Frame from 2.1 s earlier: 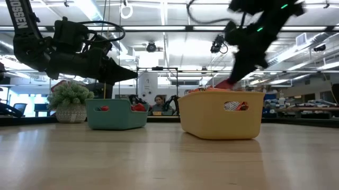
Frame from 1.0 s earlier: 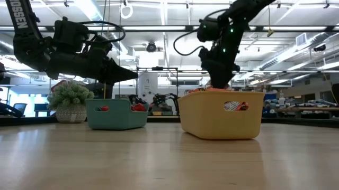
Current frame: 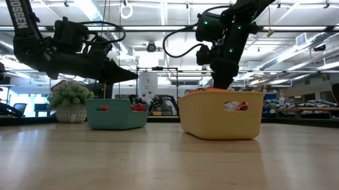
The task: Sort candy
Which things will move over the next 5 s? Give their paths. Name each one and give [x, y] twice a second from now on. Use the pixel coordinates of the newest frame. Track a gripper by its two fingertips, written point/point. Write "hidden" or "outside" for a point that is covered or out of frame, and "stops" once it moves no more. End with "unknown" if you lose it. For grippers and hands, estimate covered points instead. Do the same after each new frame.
yellow plastic basket: [221, 115] [221, 115] [221, 115] [221, 115] [221, 115] [221, 115] [209, 115] [199, 115] [196, 115] [193, 115] [193, 115]
robot's left gripper: [138, 77]/[138, 77] [138, 77]/[138, 77] [137, 79]/[137, 79] [137, 79]/[137, 79] [137, 79]/[137, 79] [138, 76]/[138, 76] [138, 70]/[138, 70] [111, 88]/[111, 88] [122, 104]/[122, 104] [143, 79]/[143, 79] [147, 42]/[147, 42]
robot's right gripper: [214, 100]/[214, 100] [220, 108]/[220, 108] [245, 112]/[245, 112] [283, 104]/[283, 104] [279, 94]/[272, 94] [256, 58]/[254, 60] [216, 101]/[216, 101] [196, 102]/[196, 102] [196, 104]/[196, 104] [189, 99]/[189, 99] [193, 79]/[193, 79]

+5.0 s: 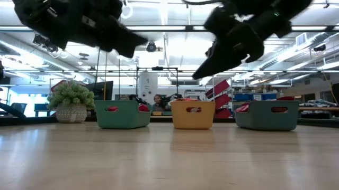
robot's left gripper: [147, 42]/[147, 42] [136, 39]/[136, 39] [121, 43]/[120, 43] [105, 48]/[105, 48] [94, 43]/[94, 43] [94, 48]/[94, 48] [94, 40]/[94, 40] [93, 46]/[93, 46] stops
robot's right gripper: [193, 79]/[193, 79] [230, 72]/[230, 72] [249, 66]/[249, 66] [257, 58]/[257, 58] [258, 61]/[258, 61] [260, 64]/[260, 64] [258, 60]/[258, 60] [258, 61]/[258, 61] stops

